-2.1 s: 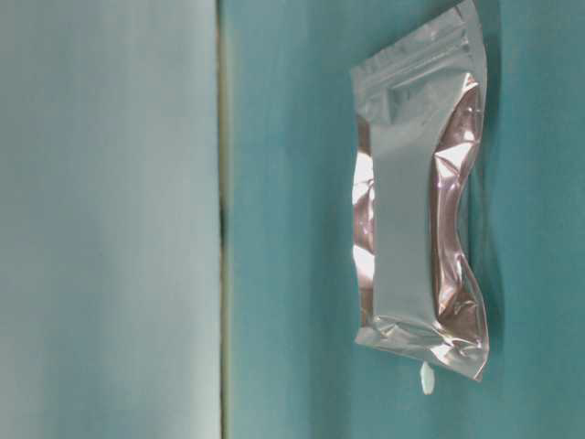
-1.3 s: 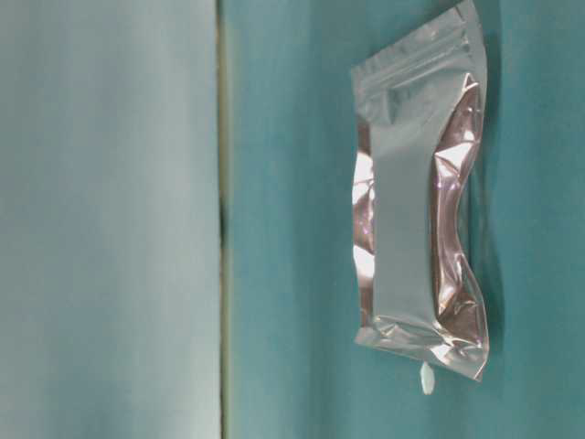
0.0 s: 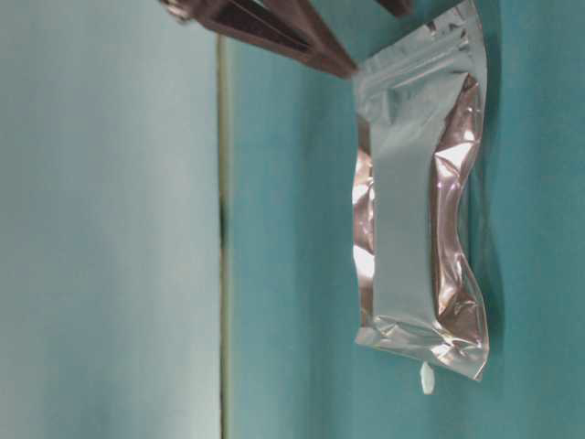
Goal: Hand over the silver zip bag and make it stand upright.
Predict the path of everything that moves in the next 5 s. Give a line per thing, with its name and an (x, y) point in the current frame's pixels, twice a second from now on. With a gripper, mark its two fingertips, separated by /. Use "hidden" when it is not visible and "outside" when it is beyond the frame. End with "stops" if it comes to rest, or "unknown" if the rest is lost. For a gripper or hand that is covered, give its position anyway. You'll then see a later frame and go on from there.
silver zip bag: (417, 199) (417, 199) (415, 198) (409, 195) (401, 204) (375, 195) (327, 181) (275, 169) (225, 159) (233, 174) (241, 189)
left gripper: (354, 73)/(405, 12) (375, 120)/(423, 62) (392, 123)/(429, 78) (422, 100)/(433, 88) (378, 103)/(384, 96) (303, 115)/(307, 108) (232, 128)/(234, 121) (174, 140)/(175, 135) (119, 153)/(119, 149) (131, 172)/(131, 168) (143, 191)/(143, 187)

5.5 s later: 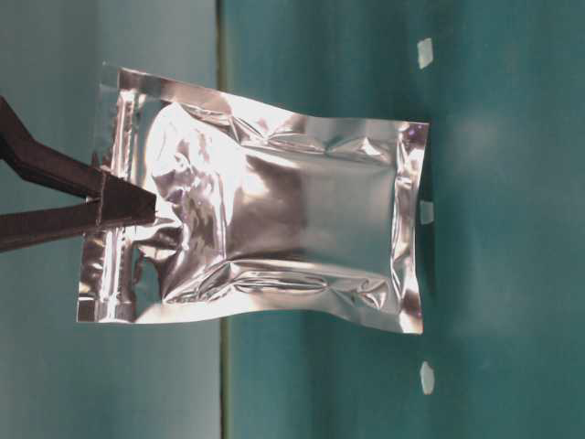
silver zip bag: (249, 204) (256, 209) (257, 209) (257, 210) (257, 211) (258, 210) (261, 207) stops
left gripper: (154, 209)/(154, 205) (170, 217)/(170, 212) (172, 215)/(172, 210) (173, 216)/(173, 212) (174, 218)/(174, 213) (175, 219)/(175, 215) (177, 216)/(176, 213) (156, 200)/(151, 206) (94, 153)/(83, 180) (40, 87)/(37, 123) outside
right gripper: outside (197, 436)/(184, 433) (304, 337)/(278, 326) (330, 280)/(297, 275) (356, 223)/(316, 226) (362, 197)/(338, 202) (362, 193)/(353, 198) (365, 191)/(356, 197) stops

